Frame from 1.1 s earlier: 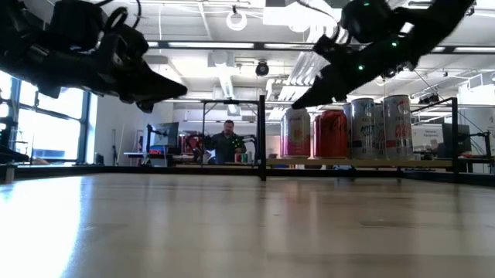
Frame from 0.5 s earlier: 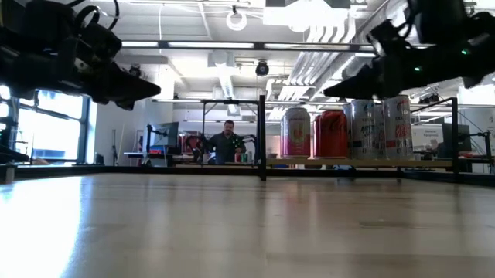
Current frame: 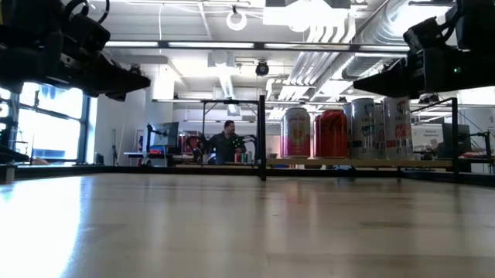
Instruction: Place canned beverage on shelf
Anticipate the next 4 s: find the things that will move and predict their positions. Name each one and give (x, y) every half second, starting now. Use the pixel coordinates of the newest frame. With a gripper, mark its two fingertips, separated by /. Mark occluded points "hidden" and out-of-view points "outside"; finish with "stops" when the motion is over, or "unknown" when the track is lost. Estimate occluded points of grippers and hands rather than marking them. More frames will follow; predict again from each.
robot's left gripper: (150, 82)/(150, 82) (132, 71)/(132, 71) (129, 68)/(129, 67) (133, 73)/(133, 73) stops
robot's right gripper: (354, 86)/(354, 86) (365, 87)/(365, 87) (376, 79)/(376, 79) (374, 87)/(374, 87) stops

